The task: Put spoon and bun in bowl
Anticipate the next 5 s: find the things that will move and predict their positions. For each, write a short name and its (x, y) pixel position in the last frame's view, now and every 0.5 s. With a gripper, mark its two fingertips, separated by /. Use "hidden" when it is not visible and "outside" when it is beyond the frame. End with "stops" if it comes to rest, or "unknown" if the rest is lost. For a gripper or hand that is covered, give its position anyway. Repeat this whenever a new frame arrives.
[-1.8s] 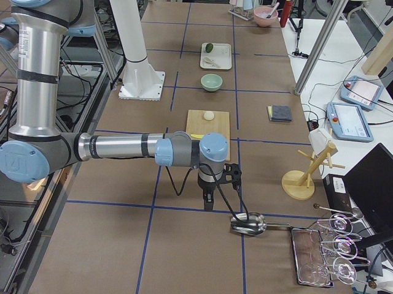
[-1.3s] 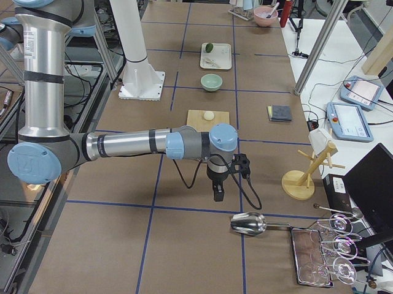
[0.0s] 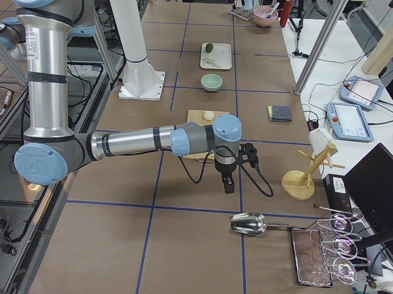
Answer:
white spoon: (211, 61) (211, 61) (211, 61) (211, 61) (211, 61) (211, 61) (211, 61) (211, 61) (212, 61) (218, 60) (218, 65)
robot's left gripper: (241, 9)/(233, 12) (237, 29)/(230, 33) (229, 46)/(222, 52) (219, 57)/(214, 62) (217, 61)/(212, 66) (215, 64)/(212, 67) (215, 64)/(212, 67) (214, 65)/(213, 66) (215, 64)/(214, 65) (223, 61)/(222, 62) (221, 67)/(221, 69)

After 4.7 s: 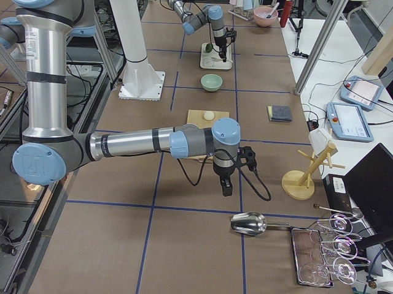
white spoon: (220, 60) (217, 67) (217, 73) (218, 78) hidden hidden hidden hidden hidden hidden hidden
robot's left gripper: (224, 62)/(224, 63) (218, 72)/(219, 74) (215, 79)/(215, 80) (214, 73)/(214, 79) (224, 51)/(219, 58) (240, 20)/(234, 26) outside/(232, 5) outside stops
robot's right gripper: (221, 173)/(226, 193) (221, 173)/(226, 193) (221, 173)/(226, 193) (221, 173)/(226, 193) (223, 163)/(230, 182) (223, 140)/(230, 158) (222, 113)/(228, 130) (219, 104)/(222, 118) (214, 108)/(218, 120) (210, 105)/(214, 116) (208, 109)/(211, 119)

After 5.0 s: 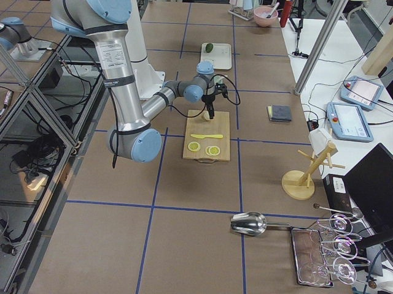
round white bun: (209, 115) (209, 113) (210, 111) (211, 98) (212, 82) (212, 83) (212, 85) hidden hidden (212, 85) (212, 85)
robot's right gripper: (208, 109)/(211, 119) (208, 111)/(210, 117) (211, 106)/(211, 108) (215, 83)/(215, 84) (214, 80)/(214, 81) (214, 76)/(214, 83) (227, 76)/(228, 87) (242, 102)/(248, 115) (245, 146)/(255, 161) (227, 184)/(233, 205) (220, 194)/(225, 215)

